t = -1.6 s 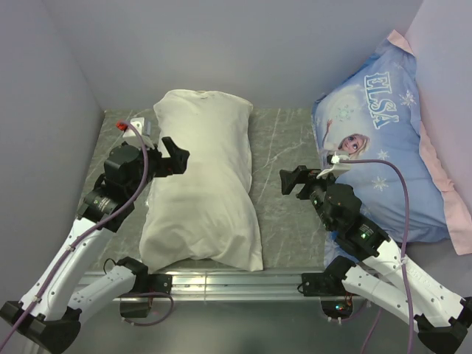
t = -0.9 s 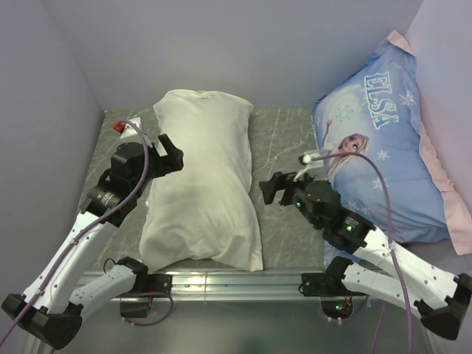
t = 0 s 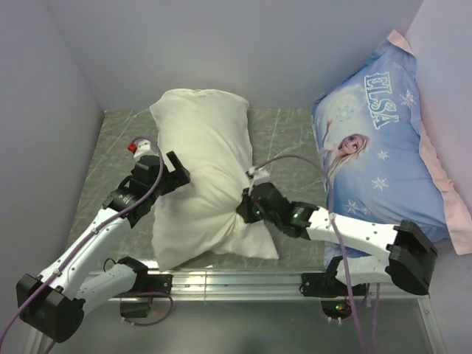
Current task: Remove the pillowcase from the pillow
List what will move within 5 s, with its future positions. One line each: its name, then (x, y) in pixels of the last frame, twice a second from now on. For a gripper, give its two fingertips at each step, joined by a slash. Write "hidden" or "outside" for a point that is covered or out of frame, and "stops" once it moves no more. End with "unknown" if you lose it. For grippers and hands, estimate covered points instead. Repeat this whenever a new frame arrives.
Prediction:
white pillow: (204, 177) (217, 168) (225, 163) (225, 164) (227, 168) (240, 188) (241, 197) (233, 187) (220, 158) stops
cream pillowcase: (204, 177) (217, 168) (225, 163) (225, 164) (227, 168) (240, 188) (241, 197) (233, 187) (218, 158) (220, 158) (222, 159)
robot's left gripper: (164, 182)/(187, 172) (165, 168)/(187, 155) (140, 152)/(156, 133) (142, 134)/(158, 117) (140, 137)/(157, 119) (122, 131)/(136, 114) (154, 177)/(166, 160) (152, 166)/(159, 156) (159, 188)/(161, 185) (147, 194)/(159, 181) (146, 202)/(157, 190)
robot's right gripper: (238, 209)/(238, 209) (275, 153)/(285, 155) (261, 146)/(283, 148) (221, 151)/(245, 146) (198, 166)/(208, 162) (228, 189)/(228, 189) (234, 202)/(234, 202) (206, 171)/(206, 171) (210, 146)/(221, 140) (185, 192)/(201, 179) (172, 195)/(189, 184)

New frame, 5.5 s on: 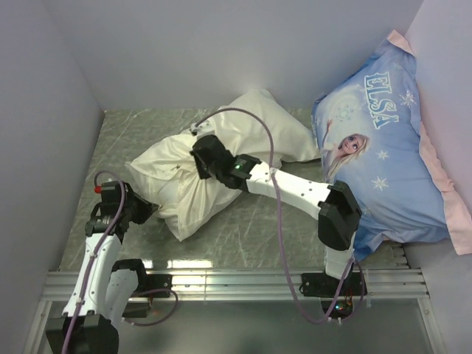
robot's left gripper: (157, 206)/(157, 206) (159, 211)/(159, 211) (166, 212)/(166, 212) (173, 213)/(173, 213) (171, 214)/(172, 213) (159, 206)/(167, 196) (166, 197)/(170, 192) (171, 208)/(171, 208) (173, 216)/(173, 216) (173, 216)/(173, 216) (172, 207)/(173, 205)
robot's right gripper: (200, 165)/(200, 165) (217, 155)/(220, 154) (197, 210)/(213, 202) (187, 235)/(205, 227) (204, 228)/(204, 228) (213, 233)/(213, 233) (214, 235)/(214, 235) (196, 223)/(205, 219) (180, 224)/(190, 219) (189, 230)/(196, 227) (199, 236)/(199, 236)

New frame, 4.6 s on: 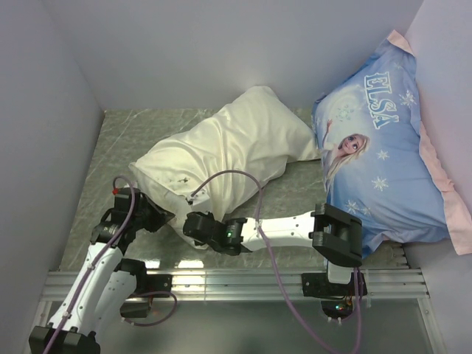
white pillow: (225, 160) (225, 160) (226, 160) (227, 160) (228, 159) (229, 159) (229, 159) (229, 158) (231, 155) (232, 149) (230, 144)
cream pillowcase: (225, 160) (225, 160) (226, 160) (227, 160) (228, 159) (229, 159) (229, 159) (229, 158) (231, 154) (233, 147) (232, 142)
robot's left gripper: (173, 215)/(173, 215) (172, 204)/(174, 201) (174, 212)/(182, 202) (175, 215)/(185, 203) (183, 210)/(194, 198) (183, 210)/(194, 197) (186, 212)/(198, 201) (189, 215)/(202, 202) (200, 199)/(200, 199) (196, 174)/(196, 174) (193, 168)/(193, 168)
robot's right gripper: (194, 230)/(196, 230) (201, 237)/(201, 237) (196, 242)/(196, 242) (191, 242)/(191, 242) (196, 246)/(196, 246) (198, 246)/(198, 246) (196, 244)/(196, 244) (202, 240)/(211, 235) (198, 239)/(212, 233) (217, 222)/(217, 222) (232, 186)/(232, 186)

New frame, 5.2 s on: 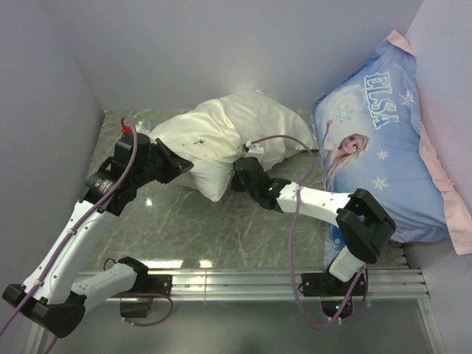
white pillow: (231, 142) (234, 148) (235, 149) (236, 147) (237, 146) (240, 145) (247, 142) (251, 136) stops
cream pillowcase: (235, 139) (238, 145) (238, 145) (239, 145) (239, 144) (242, 144) (246, 142) (248, 136) stops
robot's left gripper: (191, 164)/(191, 164) (196, 174)/(196, 174) (201, 171)/(201, 171) (203, 171)/(203, 171) (205, 170)/(205, 170) (210, 160)/(215, 157) (196, 150)/(208, 144) (160, 161)/(174, 152) (171, 149)/(185, 143) (167, 141)/(167, 141) (172, 153)/(172, 153)
robot's right gripper: (234, 178)/(234, 178) (242, 191)/(256, 190) (216, 202)/(232, 194) (205, 198)/(224, 189) (215, 187)/(218, 186) (232, 171)/(232, 171) (254, 151)/(254, 151) (271, 129)/(271, 129) (272, 129)/(272, 129) (271, 128)/(271, 128) (270, 135)/(270, 135)

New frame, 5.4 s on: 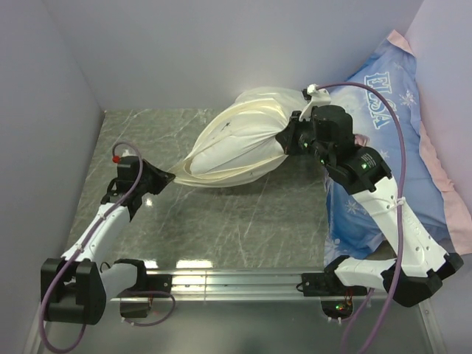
white pillow: (250, 136) (251, 135) (251, 134) (245, 139) (241, 142) (238, 145) (237, 147) (236, 149) (235, 150) (233, 151) (231, 152)
cream pillowcase: (249, 136) (253, 133) (256, 132) (247, 138) (243, 141) (241, 143) (239, 146) (238, 147) (236, 149) (234, 150) (232, 151)
robot's left gripper: (172, 176)/(172, 176) (196, 178)/(196, 178) (196, 178)/(204, 171) (153, 177)/(162, 167) (164, 183)/(171, 172) (184, 189)/(189, 170) (191, 185)/(195, 166) (191, 187)/(197, 172) (194, 184)/(194, 184) (186, 189)/(186, 189) (174, 200)/(184, 182)
robot's right gripper: (280, 134)/(280, 134) (276, 128)/(276, 128) (269, 127)/(269, 127) (261, 134)/(261, 134) (240, 141)/(240, 141) (214, 161)/(214, 161) (206, 172)/(206, 172) (202, 184)/(202, 184) (200, 194)/(200, 194) (195, 200)/(195, 200) (188, 201)/(188, 201)

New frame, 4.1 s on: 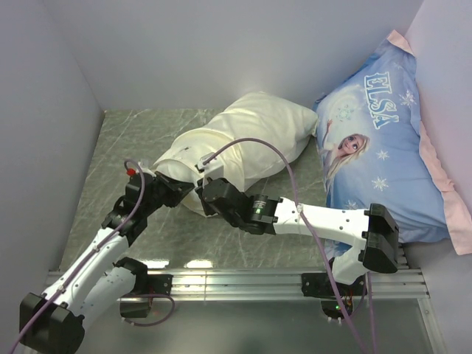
white pillow: (235, 150) (232, 151) (230, 152) (229, 153) (229, 153) (229, 153) (229, 153) (226, 152) (213, 157) (199, 160) (191, 155)
cream pillowcase: (236, 149) (234, 150) (232, 151) (230, 152) (230, 152) (230, 152) (230, 152) (228, 152) (216, 155) (204, 159) (205, 155)
robot's left gripper: (193, 185)/(193, 185) (183, 190)/(184, 189) (173, 201)/(183, 183) (170, 199)/(178, 182) (173, 201)/(179, 182) (172, 197)/(173, 179) (169, 193)/(169, 174) (170, 180)/(170, 179) (136, 171)/(136, 171) (132, 172)/(132, 172) (126, 158)/(126, 157)
robot's right gripper: (200, 195)/(200, 195) (193, 202)/(193, 202) (188, 200)/(188, 200) (188, 201)/(188, 201) (189, 202)/(189, 202) (189, 198)/(189, 198) (189, 196)/(189, 196) (177, 205)/(177, 205) (188, 180)/(203, 173) (207, 151)/(218, 148) (244, 132)/(244, 132)

